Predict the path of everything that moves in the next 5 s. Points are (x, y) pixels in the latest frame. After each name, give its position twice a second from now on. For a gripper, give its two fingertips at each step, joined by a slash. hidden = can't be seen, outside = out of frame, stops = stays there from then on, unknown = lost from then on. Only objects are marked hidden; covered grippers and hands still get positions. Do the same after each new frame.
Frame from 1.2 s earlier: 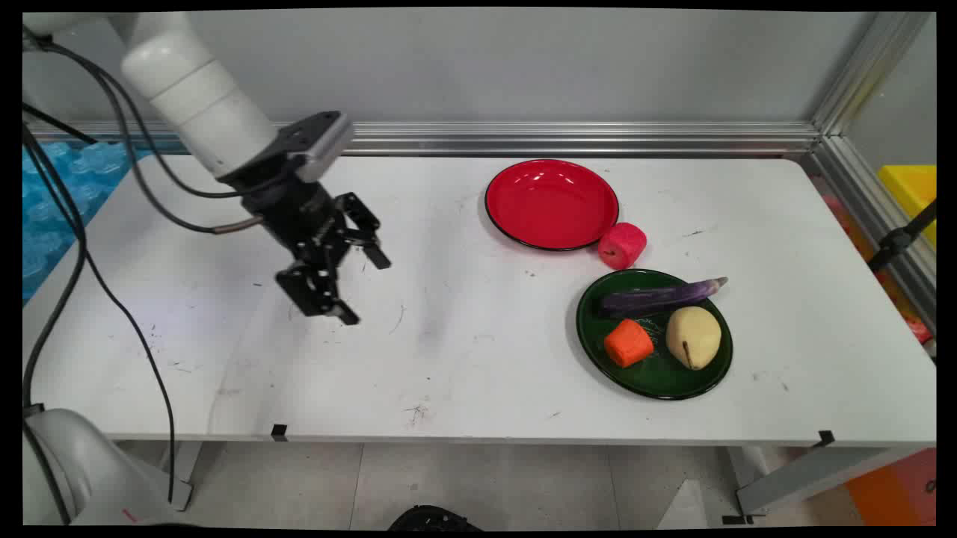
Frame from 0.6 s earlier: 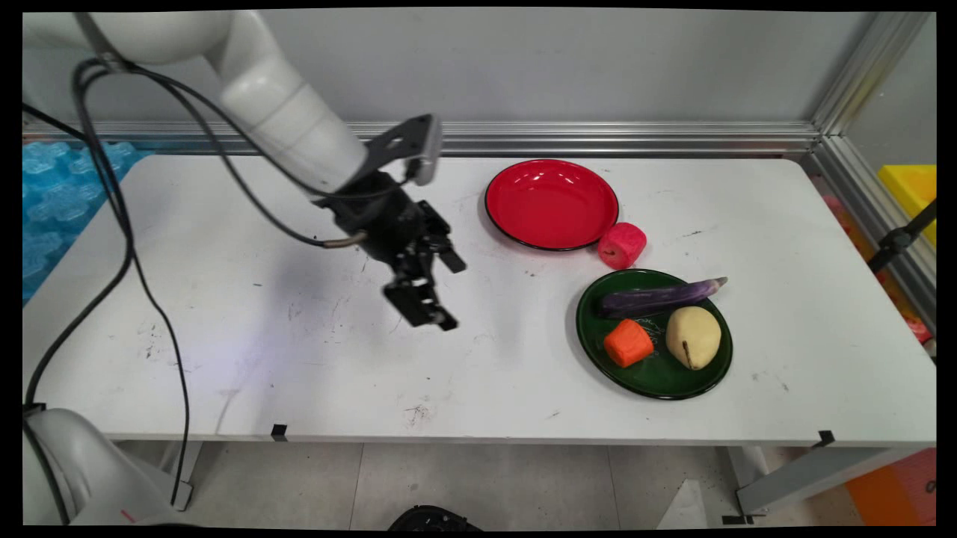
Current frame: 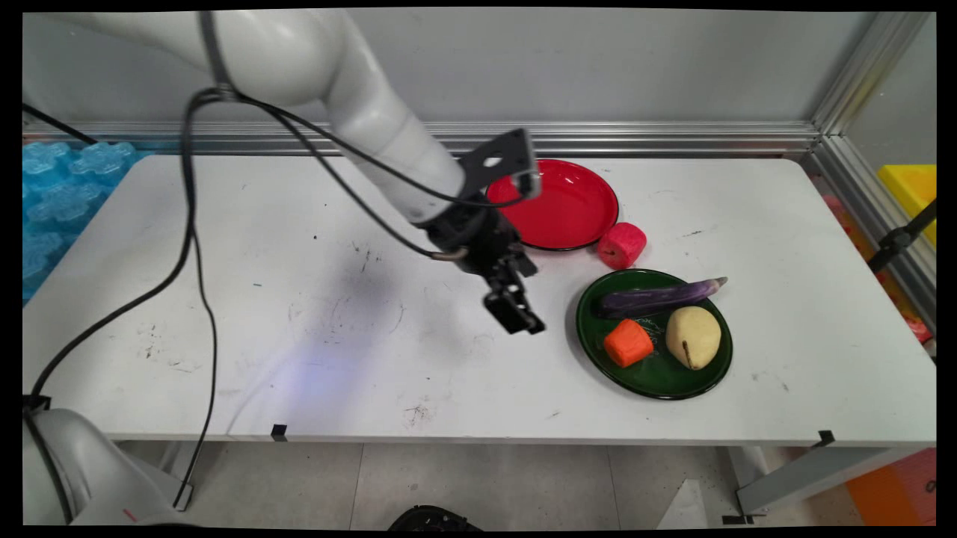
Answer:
orange carrot piece: (628, 344) (628, 344) (628, 344) (628, 344) (628, 344) (632, 338) (621, 313) (561, 307) (517, 324) (509, 350) (514, 362)
black robot gripper: (538, 330)/(532, 272) (584, 342)/(578, 284) (622, 356)/(618, 299) (640, 367)/(628, 312) (641, 374)/(627, 321) (645, 361)/(630, 319) (632, 337)/(617, 297) (564, 333)/(567, 289) (514, 351)/(533, 306) (503, 376)/(529, 332) (506, 390)/(537, 344)

